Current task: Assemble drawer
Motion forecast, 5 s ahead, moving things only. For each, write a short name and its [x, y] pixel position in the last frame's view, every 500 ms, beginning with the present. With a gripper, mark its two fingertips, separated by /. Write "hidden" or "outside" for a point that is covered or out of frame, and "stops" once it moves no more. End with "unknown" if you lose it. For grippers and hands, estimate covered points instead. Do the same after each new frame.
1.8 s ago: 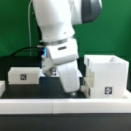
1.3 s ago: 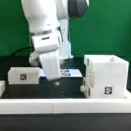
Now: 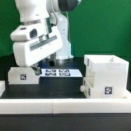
white drawer with knob: [24, 76] [24, 76] [24, 76] [24, 76] [24, 76] [24, 76] [29, 76] [41, 72] [42, 71] [43, 73] [51, 73]
gripper: [40, 75]/[51, 67] [28, 67]/[43, 63] [27, 67]/[44, 63] [26, 69]/[43, 67] [26, 77]/[43, 76] [31, 78]/[41, 77] [39, 77]/[40, 77] [53, 72]/[54, 72] [53, 69]/[54, 69] [46, 72]/[47, 71] [46, 72]/[46, 72]

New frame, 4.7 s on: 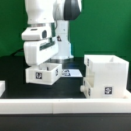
white drawer with knob: [44, 74] [55, 72] [59, 74] [67, 76] [71, 75] [74, 75] [76, 76] [78, 77] [80, 76] [82, 76] [82, 76]
gripper: [46, 72]/[46, 72] [48, 71]/[48, 71] [51, 73]/[51, 73] [59, 75]/[58, 75] [62, 74]/[62, 74] [66, 74]/[66, 74] [67, 75]/[67, 75] [70, 75]/[70, 75] [74, 75]/[74, 75] [74, 75]/[73, 75] [78, 77]/[74, 72]

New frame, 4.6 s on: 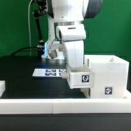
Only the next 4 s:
white drawer with knob: [82, 76] [82, 76] [82, 76] [82, 76] [84, 76] [84, 76] [91, 76] [94, 76] [94, 76]
gripper: [73, 77]/[72, 75] [78, 75]/[74, 70] [69, 61]/[66, 56] [60, 62]/[58, 56] [66, 74]/[61, 67] [62, 78]/[58, 70] [72, 80]/[69, 71] [80, 79]/[77, 69] [78, 79]/[76, 70]

